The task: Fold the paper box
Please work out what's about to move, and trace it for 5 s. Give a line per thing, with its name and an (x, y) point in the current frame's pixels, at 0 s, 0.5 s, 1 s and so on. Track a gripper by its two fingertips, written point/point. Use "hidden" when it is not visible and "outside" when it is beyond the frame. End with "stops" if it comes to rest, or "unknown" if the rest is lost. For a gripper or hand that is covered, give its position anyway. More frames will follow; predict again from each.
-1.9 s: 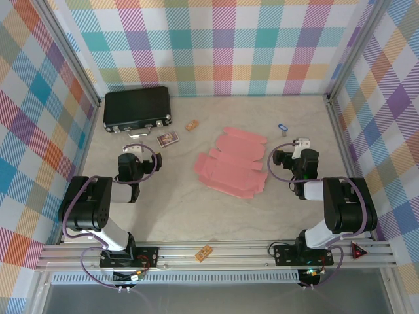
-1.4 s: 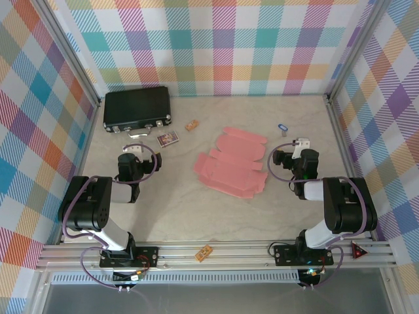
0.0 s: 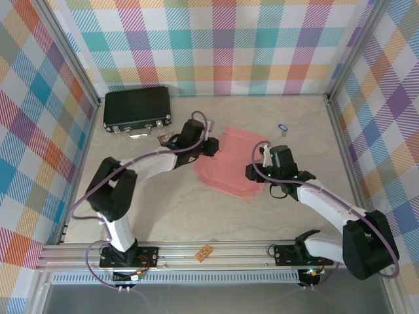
pink paper box: (233, 164) (233, 164) (229, 167) (226, 174) (225, 175) (225, 174) (225, 170) (228, 169) stops
robot's left gripper: (215, 144)/(217, 144) (233, 149)/(233, 149) (222, 159)/(222, 159) (214, 174)/(215, 174) (210, 148)/(211, 148) (203, 158)/(203, 158) (199, 177)/(199, 177) (205, 176)/(206, 176) (216, 162)/(216, 162) (211, 171)/(211, 171) (214, 170)/(215, 169)
robot's right gripper: (247, 170)/(255, 170) (244, 181)/(246, 181) (246, 180)/(249, 181) (246, 167)/(249, 167) (239, 181)/(241, 181) (241, 183)/(242, 183) (236, 163)/(238, 163) (238, 155)/(240, 154) (251, 174)/(252, 174) (244, 160)/(245, 160) (236, 153)/(239, 153)

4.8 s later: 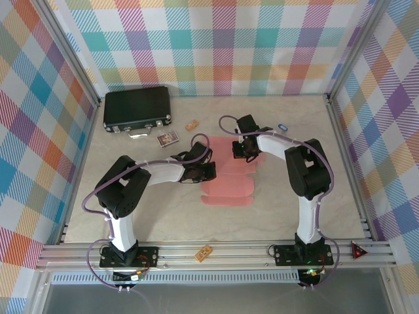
robot's left gripper: (213, 175)/(214, 175) (210, 146)/(214, 146) (200, 141)/(209, 141) (200, 141)/(208, 140) (205, 139)/(210, 139) (212, 140)/(218, 140) (205, 135)/(213, 136) (225, 151)/(225, 151) stops
robot's right gripper: (237, 155)/(238, 154) (235, 161)/(238, 161) (233, 167)/(235, 167) (231, 167)/(233, 167) (229, 167)/(231, 167) (229, 166)/(230, 167) (233, 164)/(236, 164) (249, 145)/(256, 146) (249, 144)/(258, 146) (247, 142)/(252, 143) (238, 139)/(242, 139)

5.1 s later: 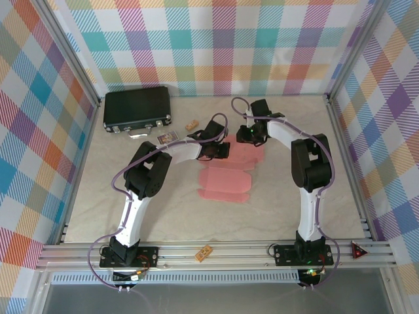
robot's left gripper: (226, 153)/(226, 153) (222, 151)/(227, 151) (189, 156)/(199, 155) (194, 163)/(202, 161) (202, 165)/(206, 164) (209, 164)/(214, 164) (205, 158)/(211, 158) (221, 160)/(221, 160) (221, 171)/(221, 171) stops
robot's right gripper: (239, 140)/(243, 140) (239, 152)/(243, 152) (227, 166)/(231, 166) (228, 170)/(231, 170) (227, 169)/(230, 170) (227, 169)/(230, 170) (229, 170)/(233, 170) (248, 164)/(256, 166) (249, 170)/(258, 173) (245, 170)/(251, 172) (235, 167)/(241, 169)

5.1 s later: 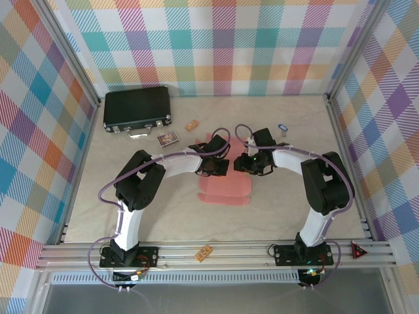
robot's left gripper: (221, 171)/(222, 171) (221, 166)/(224, 167) (216, 171)/(218, 171) (211, 184)/(211, 184) (204, 181)/(205, 181) (211, 176)/(211, 176) (223, 174)/(223, 174) stops
robot's right gripper: (235, 168)/(241, 170) (238, 160)/(245, 162) (232, 142)/(238, 143) (236, 156)/(240, 157) (240, 168)/(245, 169) (239, 147)/(248, 148) (245, 146)/(255, 144) (244, 150)/(253, 147) (242, 150)/(248, 148) stops

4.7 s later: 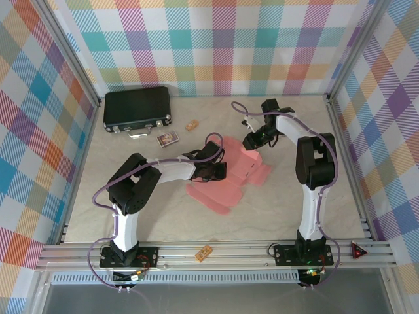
pink paper box: (229, 171) (230, 168) (230, 165) (230, 164) stops
robot's left gripper: (222, 175)/(223, 175) (223, 175)/(223, 175) (214, 172)/(218, 172) (206, 180)/(206, 180) (209, 179)/(209, 179) (212, 178)/(212, 178) (211, 178)/(212, 178) (186, 162)/(193, 159) (179, 137)/(186, 135) (191, 138)/(197, 137) (198, 150)/(203, 149)
robot's right gripper: (244, 148)/(247, 147) (246, 148)/(246, 148) (248, 141)/(248, 141) (240, 140)/(241, 140) (236, 143)/(237, 142) (233, 144)/(233, 143) stops

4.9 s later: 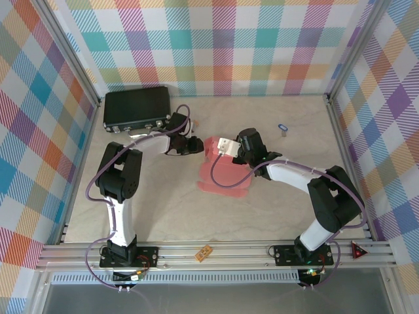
pink paper box: (227, 164) (227, 165) (227, 165) (226, 166) (225, 165) (224, 165) (223, 165) (223, 165) (222, 165) (222, 167) (218, 171)
robot's left gripper: (196, 150)/(202, 149) (203, 149)/(207, 149) (207, 152)/(210, 152) (209, 155)/(214, 155) (209, 153)/(214, 153) (206, 153)/(214, 155) (208, 152)/(213, 153) (208, 152)/(213, 153) (209, 150)/(212, 151) (210, 151)/(210, 151) (203, 155)/(204, 155)
robot's right gripper: (233, 145)/(233, 145) (233, 145)/(233, 145) (233, 145)/(233, 144) (233, 145)/(233, 144) (232, 145)/(232, 144) (230, 146)/(230, 145) (229, 147)/(229, 147) (229, 148)/(229, 148) (228, 150)/(228, 150) (226, 152)/(228, 147) (228, 145)/(236, 134)

